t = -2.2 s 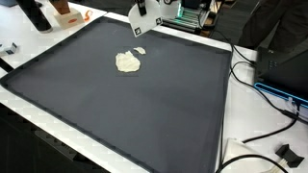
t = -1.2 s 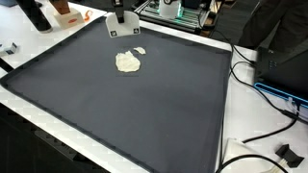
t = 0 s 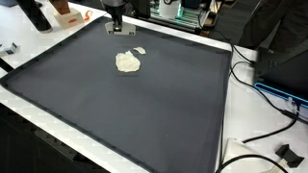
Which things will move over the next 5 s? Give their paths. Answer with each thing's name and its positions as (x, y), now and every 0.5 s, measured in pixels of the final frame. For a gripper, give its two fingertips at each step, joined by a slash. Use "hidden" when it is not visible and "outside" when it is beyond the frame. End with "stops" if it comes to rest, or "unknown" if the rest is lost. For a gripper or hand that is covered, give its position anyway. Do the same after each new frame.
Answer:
white dough scraper: (120, 28) (120, 31) (120, 33) (119, 35) (118, 36) (118, 37) (119, 39) (120, 42) (124, 42) (132, 38) (135, 35)
gripper: (118, 26)/(118, 27) (118, 29)/(118, 29) (118, 31)/(118, 32) (118, 33)/(118, 33) (118, 33)/(118, 34) (119, 34)/(120, 34) (120, 36)/(120, 37) (120, 38)/(121, 38) (124, 37)/(125, 38) (130, 34)/(131, 35) (134, 30)/(135, 31)

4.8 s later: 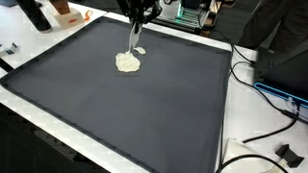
white dough scraper: (135, 35) (136, 35) (134, 39) (135, 50) (137, 57) (136, 60) (134, 61) (132, 61) (131, 62) (131, 61) (130, 59)
gripper: (134, 32)/(135, 32) (134, 31)/(135, 31) (133, 34)/(134, 34) (134, 46)/(135, 46) (136, 53)/(137, 53) (136, 57)/(137, 57) (133, 56)/(134, 57) (131, 59)/(132, 59) (131, 59)/(132, 59) (130, 58)/(131, 58) (130, 55)/(131, 56)

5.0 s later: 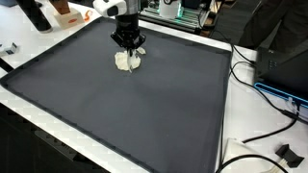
white dough scraper: (130, 59) (133, 56) (133, 56) (132, 59) (131, 62) (130, 65) (132, 62) (139, 62) (138, 60) (137, 58) (136, 55)
gripper: (130, 55)/(131, 56) (132, 52)/(133, 52) (132, 52)/(133, 52) (131, 56)/(131, 56) (129, 62)/(130, 62) (129, 62)/(130, 62) (132, 59)/(133, 59) (141, 59)/(142, 59) (138, 57)/(139, 57) (137, 56)/(138, 56) (136, 52)/(136, 52)

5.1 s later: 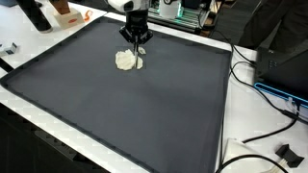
white dough scraper: (136, 54) (136, 48) (136, 42) (140, 37) (142, 37) (142, 37) (147, 41) (148, 41) (141, 39) (136, 39) (131, 40)
gripper: (136, 51)/(136, 51) (135, 46)/(136, 46) (136, 40)/(137, 40) (140, 34)/(141, 35) (141, 33)/(142, 34) (141, 34)/(142, 34) (146, 39)/(147, 39) (146, 38)/(147, 38) (139, 37)/(140, 36) (134, 38)/(134, 38) (129, 38)/(130, 38)

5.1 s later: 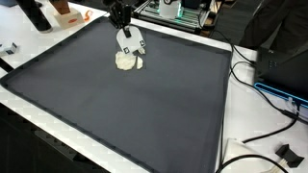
white dough scraper: (130, 40) (129, 40) (129, 39) (128, 36) (126, 29) (126, 20) (125, 13) (123, 10) (119, 9) (117, 10) (118, 16)
gripper: (129, 38)/(129, 38) (128, 38)/(128, 38) (127, 38)/(128, 38) (127, 34)/(127, 34) (124, 26)/(125, 26) (124, 17)/(125, 17) (122, 9)/(123, 10) (122, 8)/(123, 8) (119, 7)/(120, 7) (114, 6)/(114, 7) (116, 14)/(116, 14)

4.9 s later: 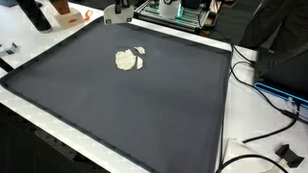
white dough scraper: (118, 14) (118, 21) (119, 26) (119, 29) (119, 30) (118, 30) (117, 28) (115, 23) (116, 19) (118, 15) (121, 10)
gripper: (116, 11)/(116, 12) (116, 19)/(116, 19) (117, 24)/(117, 25) (118, 28)/(118, 28) (119, 28)/(119, 29) (120, 28)/(120, 29) (118, 26)/(118, 26) (114, 21)/(115, 22) (112, 15)/(113, 16) (115, 10)/(116, 11) (118, 5)/(119, 5)

